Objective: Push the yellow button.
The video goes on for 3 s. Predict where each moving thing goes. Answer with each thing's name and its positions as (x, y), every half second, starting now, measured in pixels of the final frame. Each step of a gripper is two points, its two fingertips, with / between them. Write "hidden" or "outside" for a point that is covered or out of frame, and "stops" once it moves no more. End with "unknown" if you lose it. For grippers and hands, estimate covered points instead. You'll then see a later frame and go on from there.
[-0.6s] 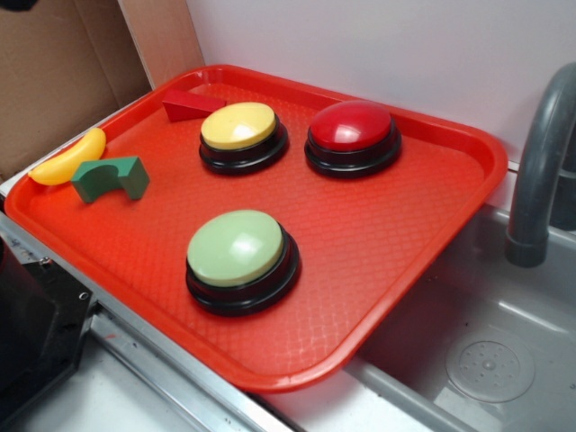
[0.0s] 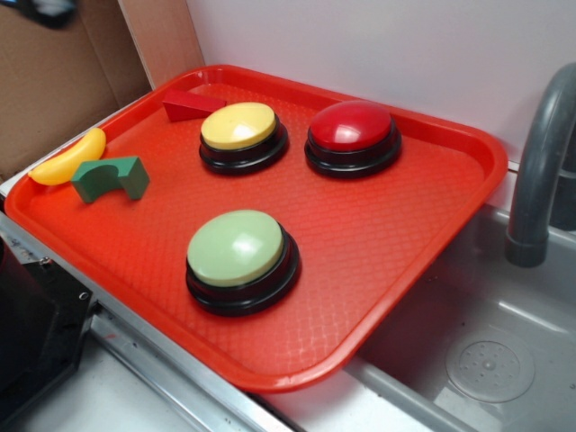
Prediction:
robot's right gripper: (24, 18)/(66, 36) (177, 40)/(210, 75) (199, 72)/(227, 104) (236, 108)/(269, 137) (209, 97)/(241, 124) (171, 55)/(205, 77) (154, 42)/(191, 65)

